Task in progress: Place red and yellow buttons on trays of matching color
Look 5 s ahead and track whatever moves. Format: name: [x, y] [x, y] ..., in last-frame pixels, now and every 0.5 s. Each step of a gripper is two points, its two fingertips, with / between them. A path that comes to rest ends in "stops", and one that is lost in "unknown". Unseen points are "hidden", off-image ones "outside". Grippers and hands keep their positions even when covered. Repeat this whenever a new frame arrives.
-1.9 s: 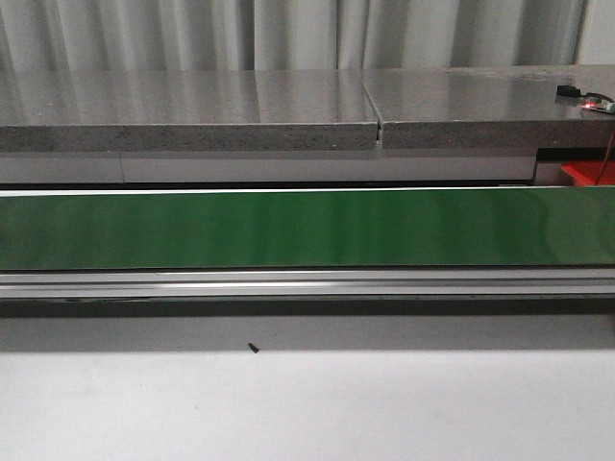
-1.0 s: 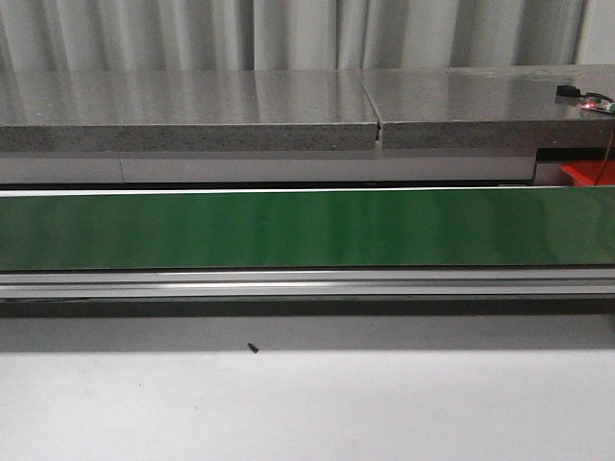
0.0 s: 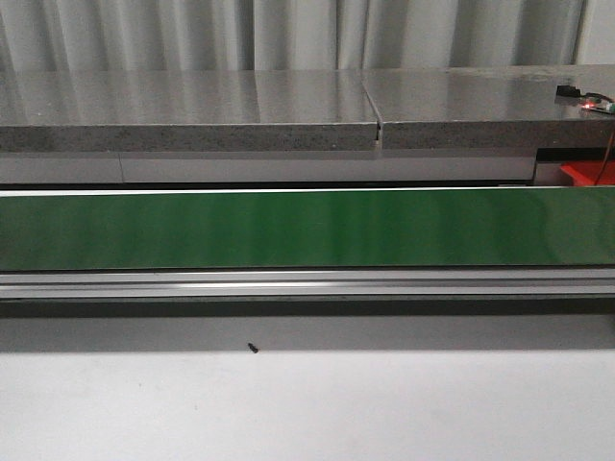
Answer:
red mushroom push button: hidden hidden hidden [9, 205] [25, 195] [52, 194] [82, 193] [111, 193] [141, 192] [172, 192] [206, 191]

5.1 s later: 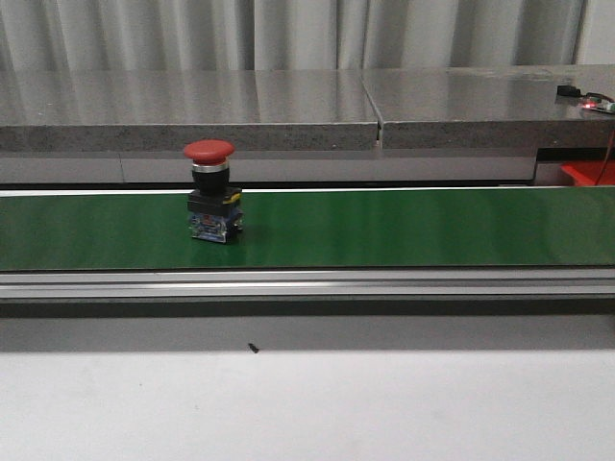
red mushroom push button: [213, 191] [248, 190] [280, 190] [310, 190] [340, 190] [370, 189] [402, 189] [434, 189] [463, 189] [491, 189] [520, 188]
yellow mushroom push button: hidden hidden hidden hidden hidden hidden hidden [6, 206] [23, 200] [40, 193] [58, 186]
robot's right gripper: outside outside outside outside outside outside outside outside outside [583, 107]/outside [529, 148]/[582, 153]

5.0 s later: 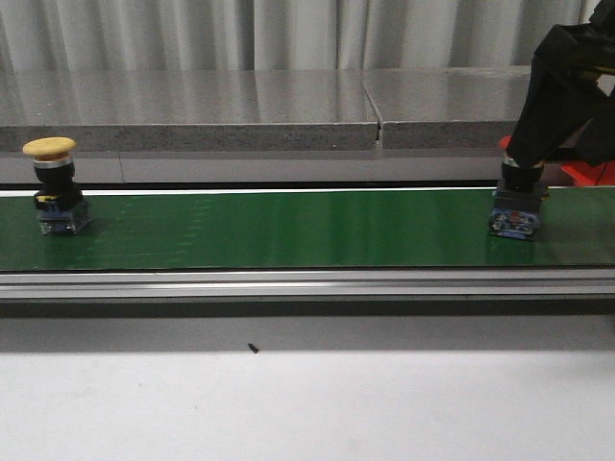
red mushroom push button: [520, 188] [544, 187] [583, 109] hidden hidden hidden hidden hidden hidden hidden hidden
yellow mushroom push button: [58, 186] [83, 186] [112, 185] [142, 185] [169, 184] [196, 184] [222, 183] [248, 183] [276, 183] [308, 183] [339, 182]
robot's right gripper: [529, 148]/[582, 153] [532, 152]/[565, 154] [549, 89]/[580, 94] outside outside outside outside outside outside outside [597, 67]/outside

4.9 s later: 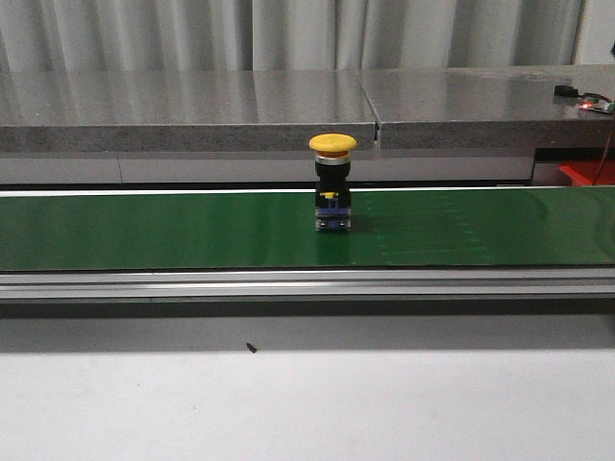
yellow mushroom push button: [332, 182] [364, 182] [392, 182] [420, 181] [451, 173] [484, 127] hidden hidden hidden hidden hidden
robot's right gripper: outside [499, 79]/[551, 84] [435, 144]/[484, 144] [424, 133]/[474, 134] [421, 160]/[464, 159] [436, 133]/[464, 133] outside outside outside outside outside

